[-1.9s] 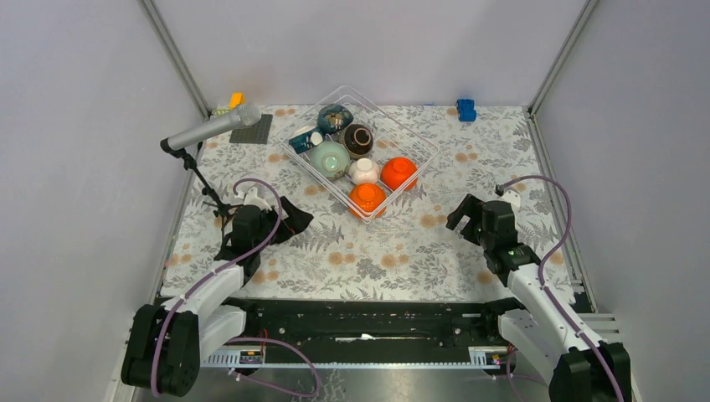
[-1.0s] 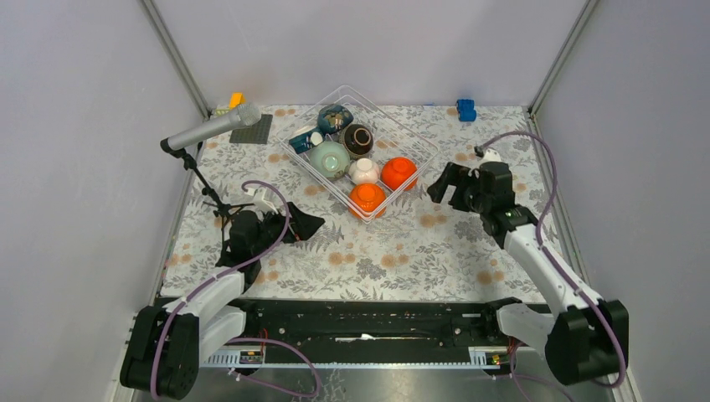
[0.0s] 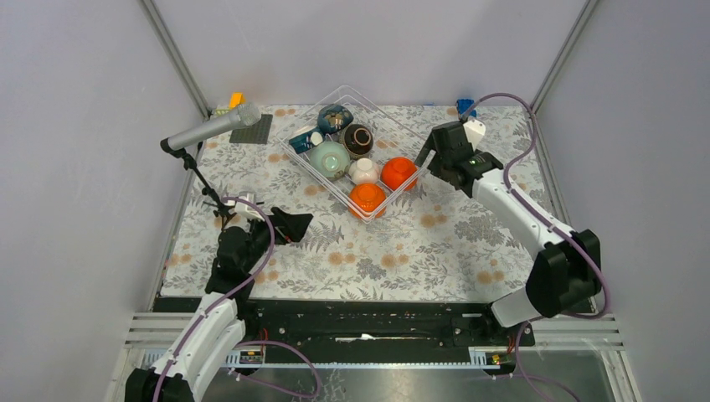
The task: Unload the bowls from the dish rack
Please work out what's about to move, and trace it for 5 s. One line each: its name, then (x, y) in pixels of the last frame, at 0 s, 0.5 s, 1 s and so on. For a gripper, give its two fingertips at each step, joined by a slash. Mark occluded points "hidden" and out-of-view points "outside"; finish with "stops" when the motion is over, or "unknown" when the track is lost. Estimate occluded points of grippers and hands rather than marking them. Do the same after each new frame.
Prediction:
white wire dish rack: (357, 152) (362, 155) (373, 163) (384, 171) (392, 177) stops
pale green bowl: (330, 159) (334, 162) (346, 171) (358, 179) (367, 186) stops
orange bowl with white inside: (367, 200) (373, 203) (387, 212) (401, 221) (410, 227) stops
red-orange bowl: (398, 173) (403, 176) (416, 183) (429, 191) (439, 197) stops
small white bowl: (364, 171) (369, 174) (381, 182) (394, 189) (403, 196) stops
dark brown bowl: (356, 140) (361, 143) (372, 150) (383, 158) (392, 163) (395, 165) (395, 165) hidden hidden (394, 164) (394, 164)
dark blue patterned bowl: (335, 119) (339, 122) (349, 129) (360, 136) (367, 142) stops
teal and white bowl: (306, 139) (310, 142) (321, 151) (332, 159) (340, 166) (342, 168) stops
robot's right gripper: (423, 160)/(451, 174) (404, 168)/(424, 179) (416, 176)/(416, 176) (433, 183)/(433, 183) (460, 196)/(473, 203) (430, 174)/(460, 184) (386, 185)/(416, 185) (370, 190)/(397, 189) (365, 192)/(393, 191) (368, 190)/(384, 190) (379, 191)/(393, 194)

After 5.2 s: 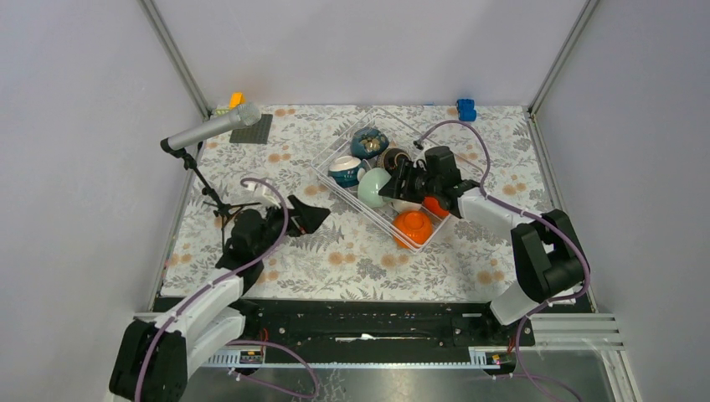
pale green bowl: (375, 188) (376, 188) (377, 189) (378, 190) (384, 197) (384, 197) (383, 194) (376, 187) (364, 181) hidden (285, 201)
robot's left gripper: (311, 211)/(329, 209) (342, 185)/(358, 184) (360, 177)/(374, 177) (375, 183)/(381, 183) (381, 184)/(385, 184) (387, 192)/(394, 193) (395, 196)/(396, 196) (393, 180)/(394, 180) (347, 192)/(349, 192) (296, 217)/(298, 216) (298, 202)/(300, 202)
robot's right gripper: (381, 192)/(394, 195) (383, 192)/(396, 195) (385, 192)/(397, 194) (387, 191)/(401, 194) (393, 192)/(409, 196) (404, 189)/(418, 192) (419, 185)/(436, 187) (420, 188)/(447, 192) stops

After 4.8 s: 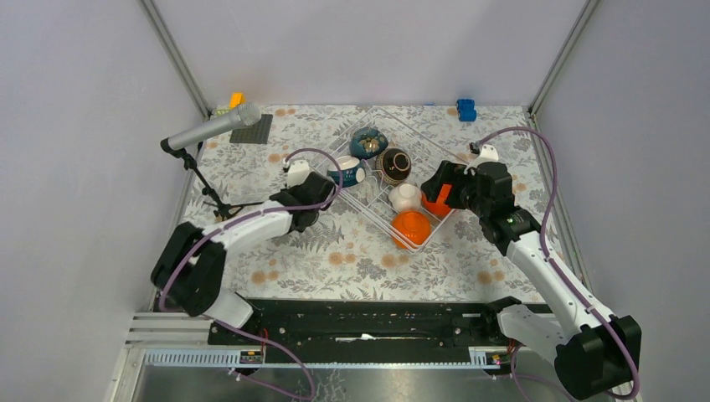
orange bowl with white inside: (410, 229) (410, 229) (410, 229) (410, 229) (410, 229) (410, 229) (410, 229) (410, 229) (410, 228) (403, 223) (397, 220)
robot's left gripper: (296, 209)/(299, 208) (294, 198)/(299, 197) (296, 193)/(306, 191) (310, 201)/(325, 198) (329, 209)/(345, 210) (338, 214)/(359, 217) (339, 215)/(359, 218) (336, 213)/(357, 216) (333, 212)/(355, 214) (331, 212)/(354, 214) (327, 212)/(351, 213)
robot's right gripper: (423, 185)/(451, 189) (421, 187)/(448, 190) (419, 189)/(445, 191) (411, 191)/(437, 195) (402, 192)/(430, 192) (405, 216)/(435, 213) (400, 221)/(426, 218) (405, 216)/(420, 214) (412, 216)/(423, 215) (415, 215)/(418, 215) (401, 206)/(410, 206)

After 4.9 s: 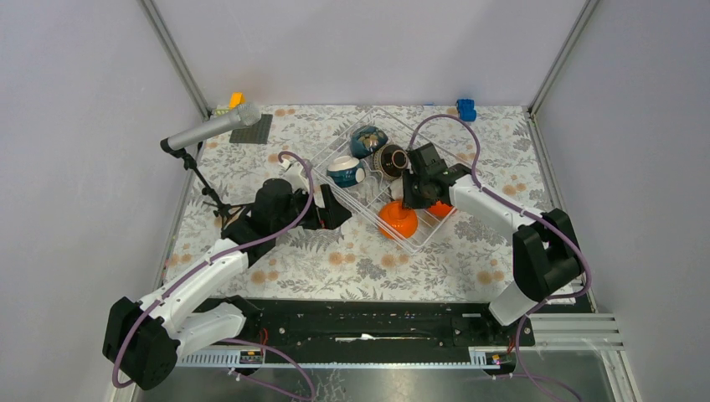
robot's left gripper: (327, 212)/(351, 213) (327, 216)/(350, 217) (329, 225)/(351, 225) (330, 226)/(351, 226) (330, 224)/(351, 224) (329, 224)/(351, 224) (328, 225)/(350, 225) (327, 222)/(349, 222) (339, 199)/(361, 198) (357, 190)/(380, 189) (363, 192)/(388, 193)
robot's right gripper: (403, 207)/(409, 206) (392, 207)/(421, 204) (388, 221)/(416, 216) (384, 215)/(410, 212) (388, 210)/(415, 211) (385, 210)/(412, 210) (384, 212)/(411, 211) (387, 207)/(408, 207) (394, 207)/(408, 210) (403, 204)/(408, 205) (400, 206)/(420, 214)

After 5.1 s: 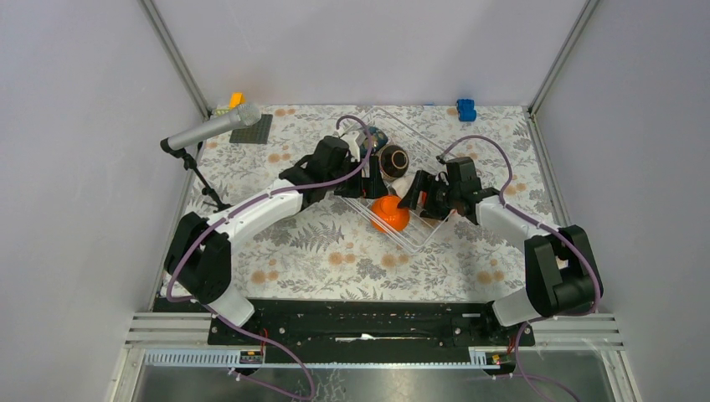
orange bowl with white inside: (389, 214) (389, 214) (387, 212) (385, 210) (385, 210) (388, 210) (394, 209) (393, 200) (388, 183) (374, 171) (367, 165)
small white bowl: (406, 188) (406, 188) (406, 188) (406, 188) (406, 188) (406, 188) (406, 188) (405, 193) (404, 203) stops
robot's left gripper: (362, 190)/(388, 192) (358, 186)/(385, 188) (358, 184)/(385, 186) (356, 182)/(383, 184) (351, 177)/(379, 178) (343, 176)/(371, 178) (332, 187)/(359, 188) (323, 195)/(350, 196) (335, 182)/(356, 179) (345, 169)/(354, 167) (354, 163)/(352, 165)
robot's right gripper: (398, 206)/(420, 214) (394, 207)/(415, 216) (388, 200)/(408, 211) (387, 197)/(407, 207) (385, 202)/(406, 213) (386, 199)/(403, 209) (396, 201)/(414, 208) (395, 186)/(413, 190) (394, 172)/(411, 178) (388, 158)/(396, 161) (384, 155)/(388, 158)

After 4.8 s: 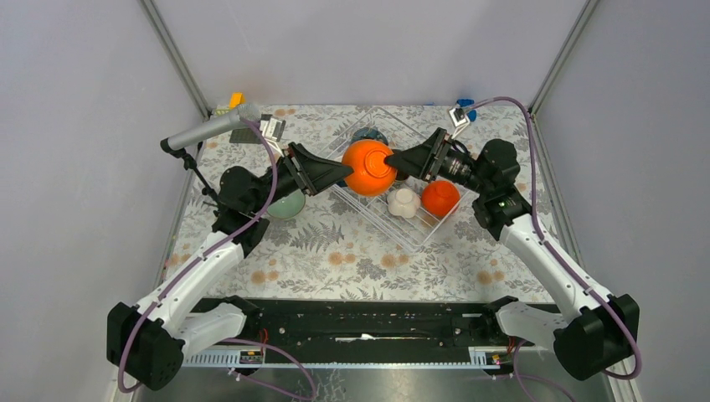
orange bowl with white inside: (368, 168) (365, 162) (360, 162) (345, 182) (326, 207) (314, 225) stops
robot's left gripper: (352, 165)/(353, 166) (355, 161)/(352, 162) (354, 160)/(354, 160) (347, 177)/(347, 177) (337, 223)/(337, 223) (325, 230)/(326, 230) (326, 229)/(330, 230) (327, 230)/(340, 231) (330, 223)/(347, 224) (326, 217)/(347, 218) (324, 216)/(346, 217)
robot's right gripper: (385, 158)/(391, 160) (383, 148)/(382, 153) (381, 146)/(380, 154) (388, 160)/(405, 165) (401, 174)/(427, 177) (400, 185)/(427, 185) (392, 199)/(421, 193) (391, 206)/(419, 200) (391, 202)/(419, 197) (391, 197)/(420, 196) (390, 189)/(419, 189)

